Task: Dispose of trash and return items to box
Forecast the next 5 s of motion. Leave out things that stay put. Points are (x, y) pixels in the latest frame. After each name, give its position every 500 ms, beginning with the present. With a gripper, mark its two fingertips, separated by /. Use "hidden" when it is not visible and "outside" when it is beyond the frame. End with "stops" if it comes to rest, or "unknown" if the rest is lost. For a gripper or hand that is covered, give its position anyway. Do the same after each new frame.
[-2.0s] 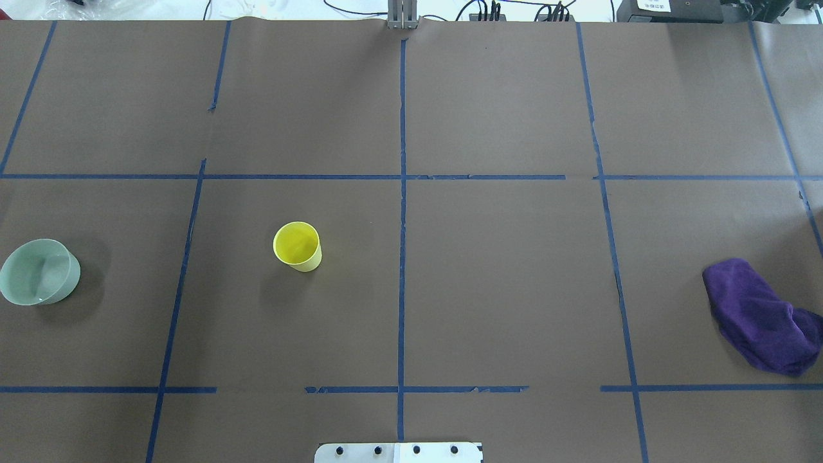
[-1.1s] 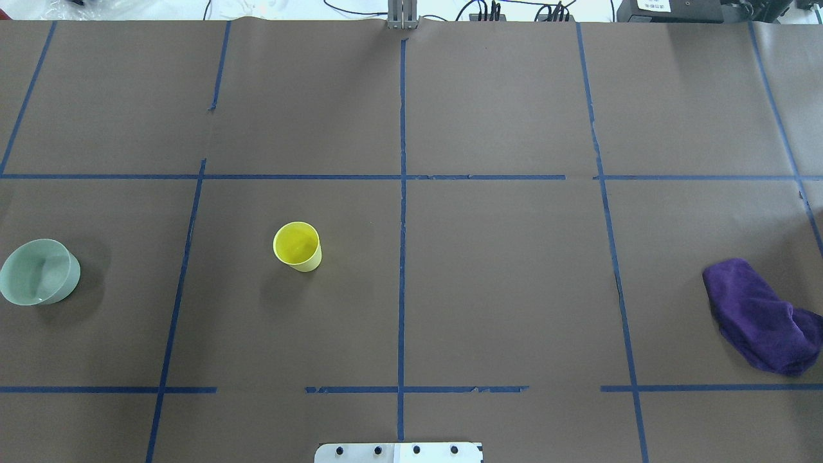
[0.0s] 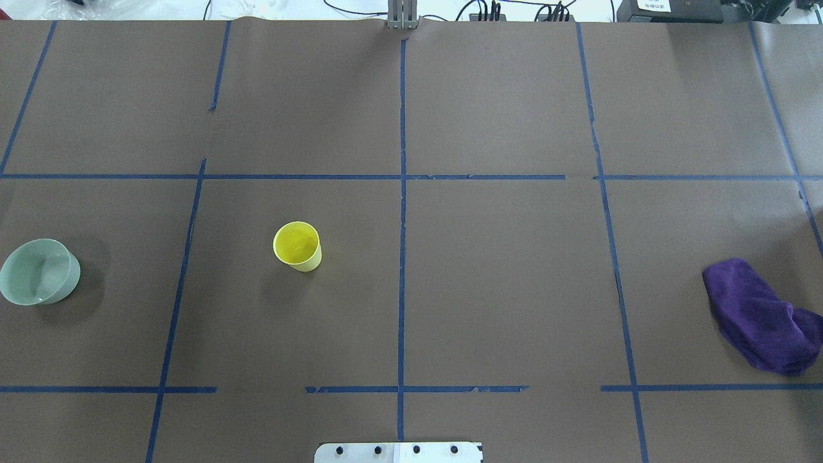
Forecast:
yellow plastic cup: (297, 246) (297, 246) (297, 246) (297, 246) (289, 240) (270, 229) (123, 162) hidden hidden hidden hidden
left gripper: outside (153, 190)/(138, 192) (250, 221)/(243, 223) (289, 230)/(281, 238) (282, 232)/(276, 237) (263, 227)/(259, 229) (108, 153)/(105, 157) outside outside outside outside

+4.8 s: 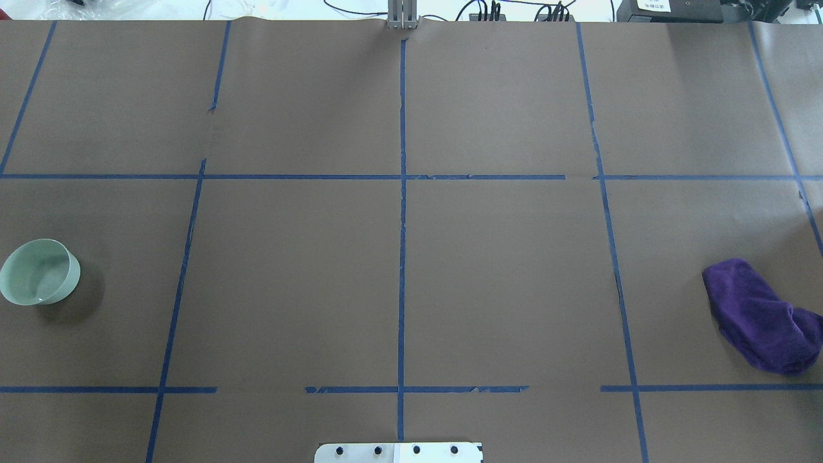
right gripper: outside outside outside outside (799, 232)/(807, 236) (765, 281)/(778, 286) (752, 311)/(764, 318) (774, 298)/(780, 304) outside outside outside

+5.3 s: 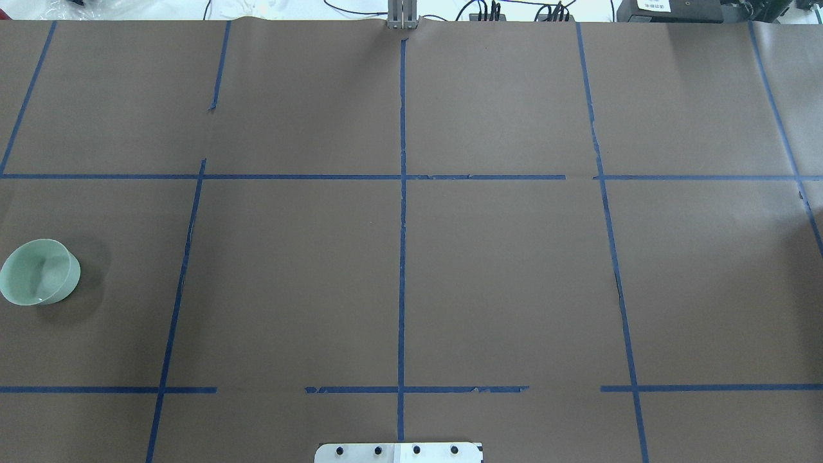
pale green bowl: (40, 271) (40, 271) (40, 271) (40, 271) (41, 271) (47, 273) (50, 279) (39, 288) hidden hidden hidden
left gripper: outside outside outside (10, 255)/(4, 258) (21, 265)/(11, 271) (32, 270)/(21, 277) (29, 272)/(24, 276) (19, 277)/(15, 280) outside outside outside
right gripper: outside outside (806, 211)/(814, 211) (776, 221)/(788, 217) stops

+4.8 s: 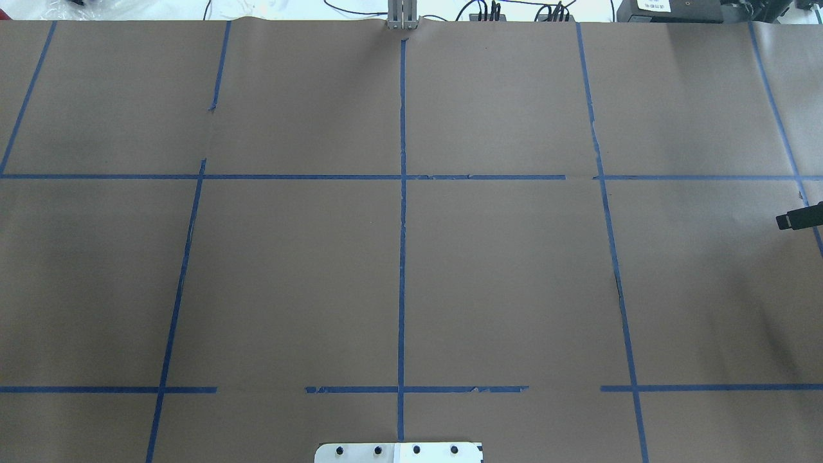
right gripper: (777, 223)/(790, 219) (778, 223)/(790, 219) (793, 225)/(805, 222) outside outside outside outside outside outside outside outside

